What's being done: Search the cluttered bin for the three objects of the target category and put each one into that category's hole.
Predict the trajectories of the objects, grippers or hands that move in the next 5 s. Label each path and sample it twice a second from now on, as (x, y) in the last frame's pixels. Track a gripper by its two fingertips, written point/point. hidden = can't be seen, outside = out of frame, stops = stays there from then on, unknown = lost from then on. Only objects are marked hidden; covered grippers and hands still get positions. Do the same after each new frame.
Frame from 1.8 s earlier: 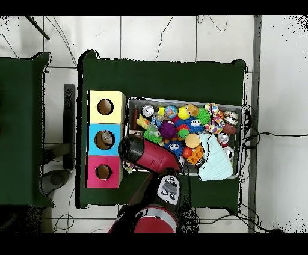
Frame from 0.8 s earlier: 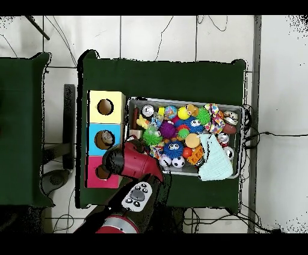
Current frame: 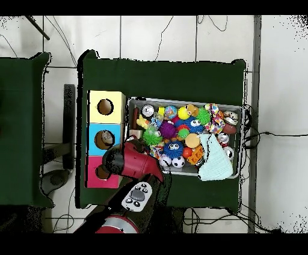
gripper: (145, 142)/(146, 143) (145, 142)/(146, 143) (145, 142)/(146, 143) (155, 142)/(156, 143) (156, 143)/(157, 145) (154, 144)/(155, 145) (153, 145)/(154, 146) (146, 145)/(148, 147) (140, 142)/(141, 143) (135, 138)/(137, 139) (127, 136)/(128, 137)

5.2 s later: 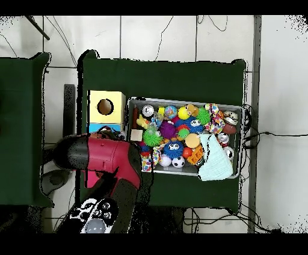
small clear plastic bottle: (117, 136) (113, 135) (110, 133) (108, 134) (107, 133) (107, 133) (106, 133) hidden hidden hidden hidden
gripper: (123, 135)/(125, 136) (119, 132)/(121, 133) (117, 130)/(119, 131) (114, 130)/(115, 130) (112, 128)/(113, 129) (111, 127)/(112, 128) (108, 125)/(116, 131) (110, 126)/(118, 132) (111, 126)/(118, 132) (127, 118)/(135, 126) (155, 111)/(162, 120)

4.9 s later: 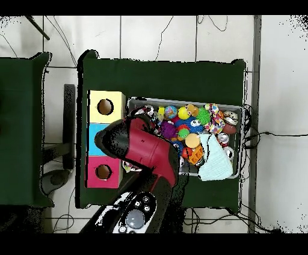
gripper: (153, 111)/(160, 120) (162, 113)/(168, 121) (158, 115)/(164, 123) (159, 113)/(165, 120) (157, 113)/(163, 120) (149, 113)/(155, 120) (150, 120)/(157, 126) (150, 124)/(157, 130) (152, 125)/(159, 131) (150, 129)/(158, 135) (147, 129)/(154, 134)

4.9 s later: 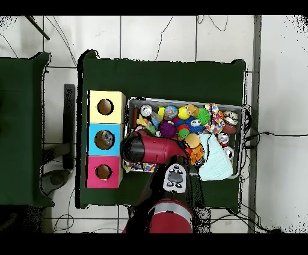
clear plastic bottle with blue label: (154, 123) (154, 123) (152, 124) (149, 124) (146, 120) (142, 118) (134, 121) (122, 126) (112, 130) (107, 135) (105, 139)
gripper: (147, 129)/(154, 134) (145, 129)/(153, 134) (145, 131)/(148, 133) (142, 132)/(146, 135) (140, 129)/(144, 131) (136, 127)/(140, 129) (128, 130)/(132, 133) (117, 135)/(121, 138) (105, 138)/(109, 141) (98, 146)/(102, 149) (97, 152)/(101, 155)

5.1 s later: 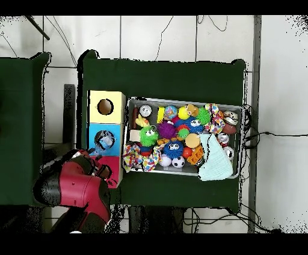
gripper: (97, 152)/(101, 155) (97, 151)/(101, 155) (96, 150)/(103, 156) (99, 147)/(107, 154) (96, 146)/(104, 153) (93, 143)/(101, 150) (107, 146)/(107, 146) (116, 147)/(116, 147) (116, 149)/(116, 149) (115, 148)/(115, 148) (125, 143)/(125, 143)

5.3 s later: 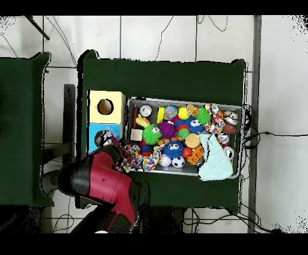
gripper: (129, 141)/(129, 141) (131, 139)/(131, 139) (130, 138)/(130, 138) (127, 136)/(127, 136) (123, 135)/(123, 135) (123, 136)/(123, 136) (123, 137)/(123, 137) (123, 137)/(123, 137) (120, 136)/(120, 136) (117, 136)/(117, 136) (117, 134)/(117, 134)

